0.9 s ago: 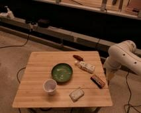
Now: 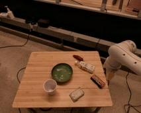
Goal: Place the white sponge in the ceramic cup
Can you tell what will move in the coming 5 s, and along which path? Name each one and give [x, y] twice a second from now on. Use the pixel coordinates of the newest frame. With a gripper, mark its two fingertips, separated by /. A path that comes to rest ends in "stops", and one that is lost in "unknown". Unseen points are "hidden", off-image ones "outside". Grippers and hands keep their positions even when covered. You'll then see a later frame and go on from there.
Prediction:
robot's right gripper: [109, 80]/[105, 67] [109, 80]/[105, 67] [109, 80]/[105, 67] [109, 80]/[105, 67] [108, 80]/[105, 67] [96, 79]/[90, 66] [92, 79]/[86, 66] [84, 83]/[77, 71] [84, 86]/[77, 74] [82, 90]/[75, 78] [81, 94]/[75, 82]

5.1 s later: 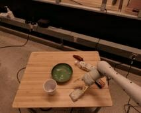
white sponge: [77, 95] [77, 95] [77, 95] [76, 95] [76, 92] [77, 85] [73, 77] [62, 76] [54, 78] [49, 80] [48, 82]
robot's right gripper: [81, 94]/[75, 82] [82, 96]/[75, 84] [85, 97]/[78, 86] [83, 96]/[78, 87] [80, 92]/[79, 91] [82, 84]/[81, 83] [79, 75]/[78, 74] [67, 73]/[66, 72] [58, 75]/[57, 74] [56, 80]/[49, 74] [58, 82]/[45, 73]

